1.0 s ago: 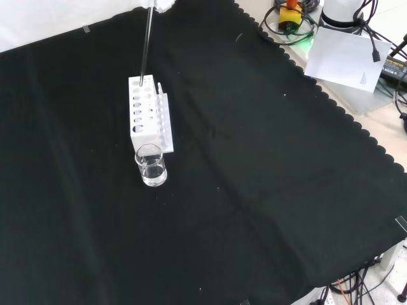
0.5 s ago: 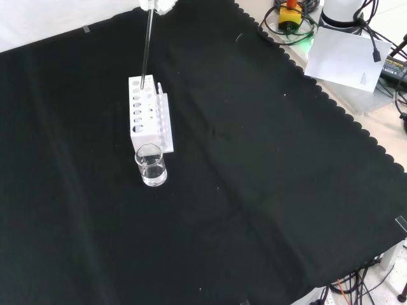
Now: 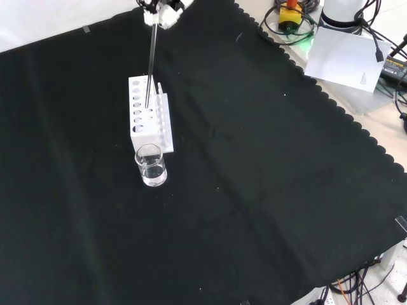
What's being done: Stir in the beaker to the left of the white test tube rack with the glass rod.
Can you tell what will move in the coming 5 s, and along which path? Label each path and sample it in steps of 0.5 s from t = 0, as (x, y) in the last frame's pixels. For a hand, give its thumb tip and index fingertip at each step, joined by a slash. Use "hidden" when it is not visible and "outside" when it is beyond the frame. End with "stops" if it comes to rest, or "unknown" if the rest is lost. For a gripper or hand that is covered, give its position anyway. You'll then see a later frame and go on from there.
glass stirring rod: (151, 60) (155, 87) (154, 110) (148, 116) (145, 117) (148, 126) (146, 133) (144, 140) (149, 142) (156, 143) (153, 142)
five-fingered robot hand: (163, 23)/(152, 20) (167, 49)/(156, 47) (163, 72)/(152, 72) (156, 78)/(146, 78) (153, 79)/(143, 80) (155, 90)/(145, 92) (152, 98)/(142, 99) (149, 105)/(140, 107) (155, 107)/(146, 109) (163, 108)/(153, 111) (160, 107)/(151, 110)

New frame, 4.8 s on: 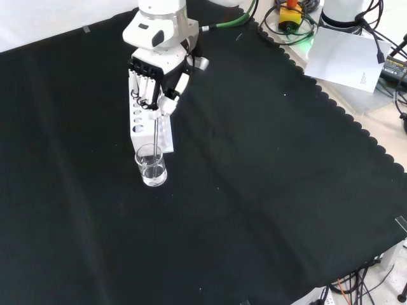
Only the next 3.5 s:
glass stirring rod: (156, 146) (149, 137) (160, 138) (155, 147) (155, 145) (155, 143) (149, 142) (144, 142)
five-fingered robot hand: (163, 111)/(154, 114) (156, 102)/(146, 105) (170, 103)/(160, 107) (164, 112)/(155, 117) (164, 110)/(154, 115) (163, 108)/(153, 112) (156, 106)/(147, 110) (150, 106)/(141, 109)

